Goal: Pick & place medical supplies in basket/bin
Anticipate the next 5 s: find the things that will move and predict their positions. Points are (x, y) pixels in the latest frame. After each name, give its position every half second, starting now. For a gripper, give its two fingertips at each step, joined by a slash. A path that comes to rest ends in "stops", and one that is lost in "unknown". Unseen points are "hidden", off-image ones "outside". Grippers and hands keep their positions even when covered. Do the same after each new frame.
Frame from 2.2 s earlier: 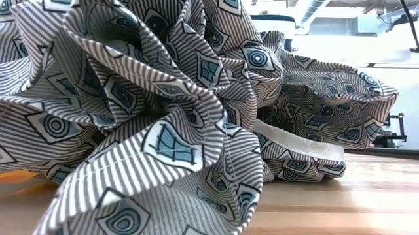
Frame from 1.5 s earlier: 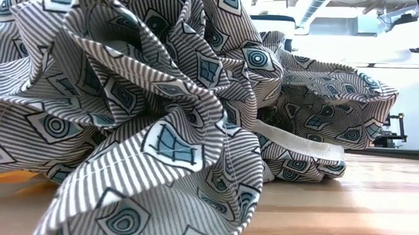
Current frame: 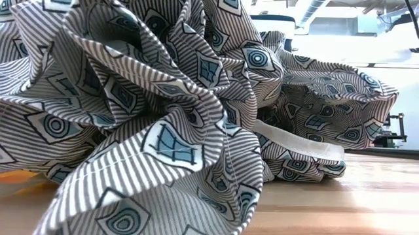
robot's right gripper: outside outside outside outside outside (354, 16)/(363, 22) outside outside outside outside outside

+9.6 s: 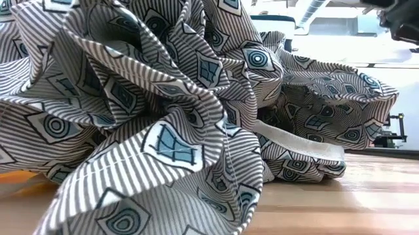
rolled purple elastic bandage: hidden hidden hidden hidden hidden hidden hidden (247, 115) (223, 158) (226, 159) (234, 160)
striped patterned hospital gown: (167, 114) (167, 114) (167, 114) (167, 114) (167, 114) (165, 114) (159, 113) (153, 111) (151, 104) stops

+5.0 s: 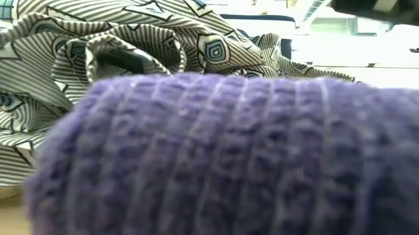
rolled purple elastic bandage: (234, 160) (238, 160) (223, 164) (208, 54) hidden hidden hidden hidden hidden hidden hidden
striped patterned hospital gown: (151, 104) (151, 104) (151, 104) (162, 102) (171, 107) (174, 111) stops
robot's right gripper: outside outside outside (404, 87)/(377, 105) outside outside outside outside outside outside outside

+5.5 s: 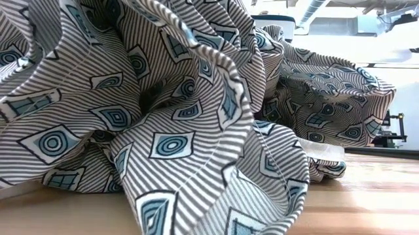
robot's left gripper: outside (101, 8)/(91, 1) (66, 49)/(59, 45) (50, 48)/(42, 42) (64, 77)/(56, 72) (72, 81)/(60, 72) (78, 81)/(64, 70) (106, 42)/(96, 25) outside outside outside
robot's right gripper: outside outside outside outside outside outside outside outside outside/(400, 4) (342, 23)/(351, 27) (327, 9)/(332, 13)

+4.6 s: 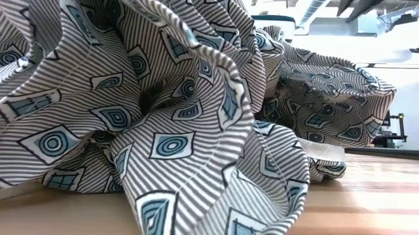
robot's right gripper: (339, 18)/(347, 23) (333, 19)/(339, 22) (335, 33)/(342, 36) (328, 68)/(333, 70) (307, 100)/(311, 102) (300, 120)/(307, 122) (300, 131)/(309, 134) (301, 135)/(309, 138) (302, 137)/(307, 138) (305, 138)/(305, 138) (314, 130)/(314, 130)

